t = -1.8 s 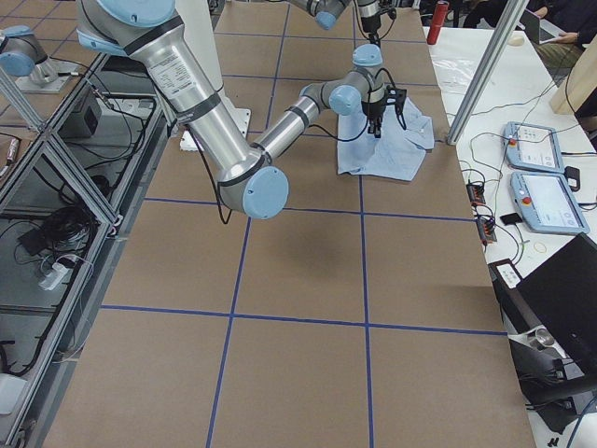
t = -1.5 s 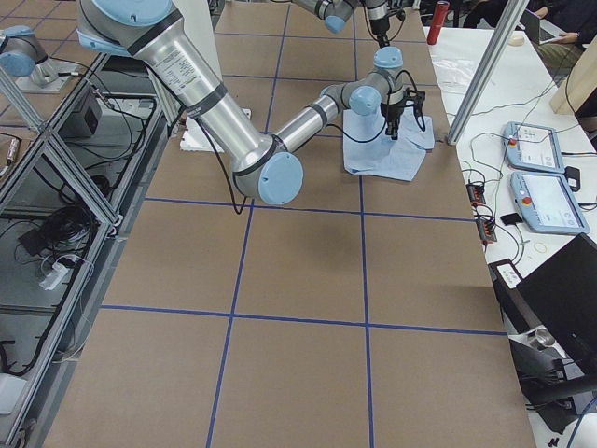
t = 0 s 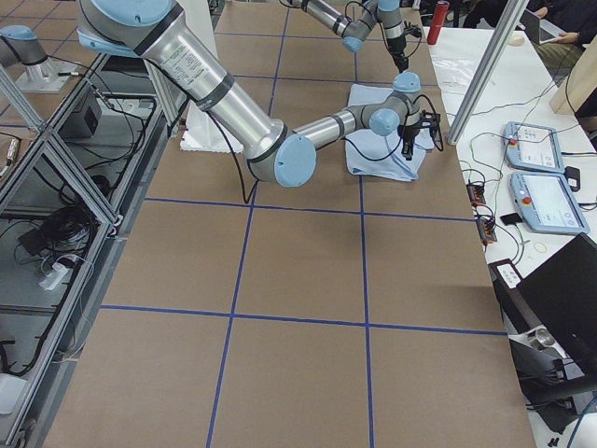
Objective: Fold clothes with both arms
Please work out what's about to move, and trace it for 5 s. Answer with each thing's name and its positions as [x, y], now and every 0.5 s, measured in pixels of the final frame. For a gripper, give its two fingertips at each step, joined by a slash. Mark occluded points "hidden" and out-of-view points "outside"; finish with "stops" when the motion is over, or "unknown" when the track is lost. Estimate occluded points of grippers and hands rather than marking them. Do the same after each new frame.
light blue shirt: [387, 133] [387, 133] [387, 133] [387, 133] [387, 133] [386, 133] [368, 147] [348, 158] [323, 163] [298, 169] [295, 170]
robot's left gripper: [402, 76]/[403, 77] [397, 71]/[405, 76] [396, 68]/[403, 73] [395, 67]/[402, 72] [394, 67]/[402, 71] [394, 66]/[402, 71] [391, 65]/[399, 68] [387, 67]/[395, 70] [386, 67]/[394, 70] [382, 72]/[390, 75] [356, 87]/[364, 91]
robot's right gripper: [409, 157]/[409, 159] [406, 150]/[404, 166] [376, 153]/[374, 171] [357, 160]/[356, 177] [355, 166]/[354, 169] [349, 162]/[349, 162] [328, 172]/[328, 173] [281, 176]/[281, 176] [229, 162]/[229, 162] [226, 147]/[228, 157] [260, 131]/[264, 152]

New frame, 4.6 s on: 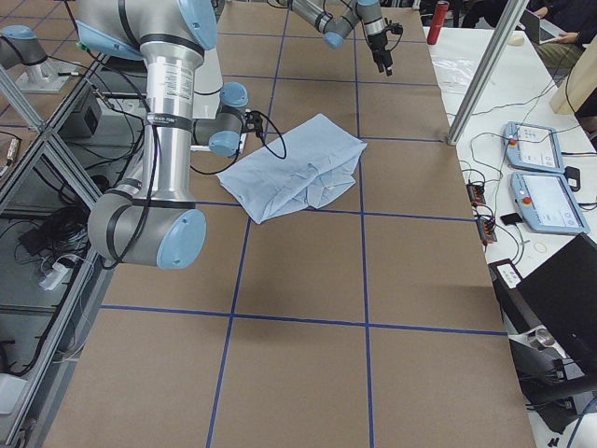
light blue shirt: [295, 170] [295, 170] [295, 170] [295, 170] [299, 167] [308, 159] [318, 152] [329, 150] [339, 148] [345, 147] [345, 147]
robot's left gripper: [380, 74]/[387, 77] [351, 89]/[359, 93] [328, 104]/[335, 111] [317, 113]/[322, 121] [317, 117]/[319, 121] [330, 111]/[330, 111] [360, 107]/[360, 107] [388, 115]/[388, 115] [400, 115]/[400, 115] [400, 109]/[403, 114] [385, 95]/[390, 101]
robot's right gripper: [230, 143]/[232, 156] [266, 131]/[269, 153] [287, 134]/[289, 155] [291, 132]/[293, 153] [292, 132]/[294, 153] [294, 133]/[295, 154] [296, 135]/[298, 156] [297, 136]/[299, 157] [299, 137]/[300, 158] [303, 137]/[304, 158] [309, 130]/[310, 149]

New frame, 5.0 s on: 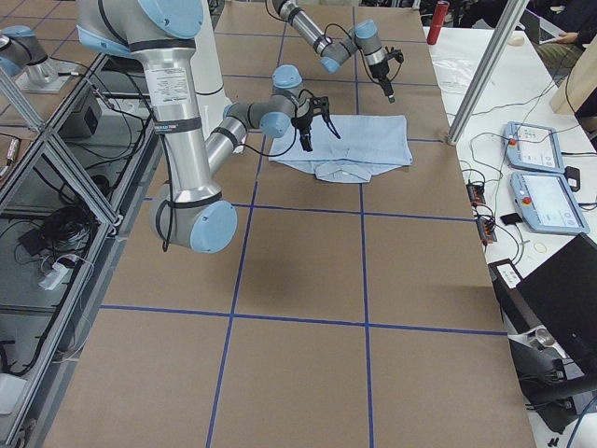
robot's left gripper: [386, 95]/[390, 102] [364, 75]/[366, 81] [359, 72]/[361, 79] [359, 73]/[361, 79] [358, 74]/[360, 81] [356, 77]/[357, 84] [353, 80]/[355, 86] [353, 81]/[354, 87] stops
robot's right gripper: [309, 130]/[310, 150] [298, 136]/[300, 151] [291, 146]/[294, 160] [289, 151]/[292, 164] [289, 153]/[292, 166] [294, 161]/[298, 174] [293, 179]/[298, 192] [308, 154]/[313, 167] [320, 149]/[326, 161] [321, 155]/[327, 166] [327, 164]/[334, 176]

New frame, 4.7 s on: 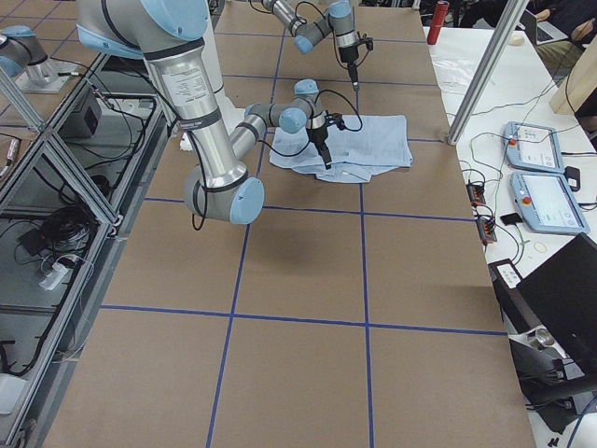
robot's left gripper: [355, 85]/[356, 91] [355, 85]/[356, 90] [353, 82]/[355, 87] [322, 86]/[325, 90] [284, 103]/[288, 110] [278, 108]/[282, 116] [280, 111]/[284, 118] [283, 114]/[285, 119] stops
robot's right gripper: [322, 157]/[328, 169] [333, 174]/[341, 185] [344, 177]/[353, 190] [330, 156]/[337, 173] [320, 147]/[321, 165] [311, 144]/[312, 163] stops

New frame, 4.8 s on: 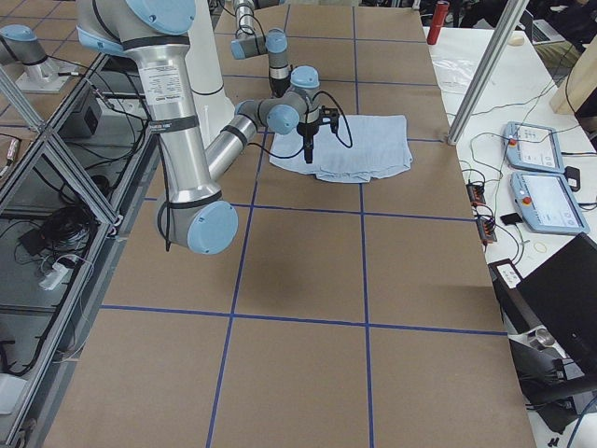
robot's right gripper: [309, 144]/[309, 163] [308, 144]/[308, 162] [302, 139]/[300, 157] [293, 134]/[285, 150] [290, 145]/[278, 158] [284, 150]/[272, 162] [281, 153]/[268, 165] [280, 152]/[268, 164] [278, 154]/[270, 162] [276, 155]/[272, 159] [276, 152]/[276, 153]

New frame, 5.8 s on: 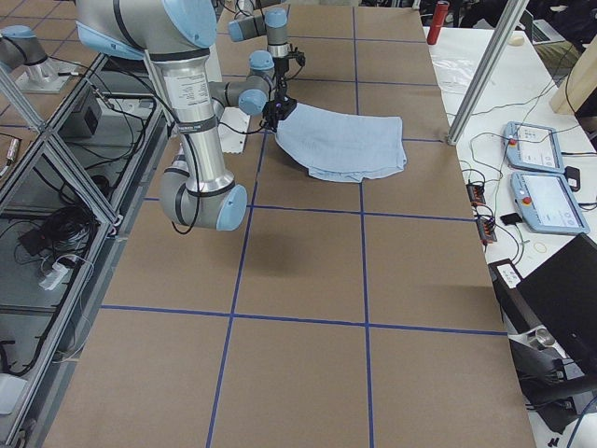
light blue shirt: [340, 144] [323, 139] [311, 136] [314, 139] [320, 139] [326, 140] [330, 141] stops
robot's left gripper: [282, 103]/[282, 103] [271, 90]/[271, 90] [261, 78]/[262, 78] [285, 86]/[285, 86] [314, 88]/[314, 88] [338, 95]/[338, 95] [348, 98]/[348, 98] [353, 104]/[353, 104] [355, 109]/[355, 109] [362, 97]/[368, 102] [368, 79]/[377, 85]
robot's right gripper: [275, 131]/[275, 132] [266, 116]/[266, 117] [255, 106]/[255, 107] [275, 115]/[274, 116] [306, 120]/[306, 120] [331, 122]/[331, 123] [342, 128]/[341, 129] [350, 137]/[350, 137] [354, 137]/[353, 138] [363, 134]/[356, 145] [368, 127]/[360, 143]

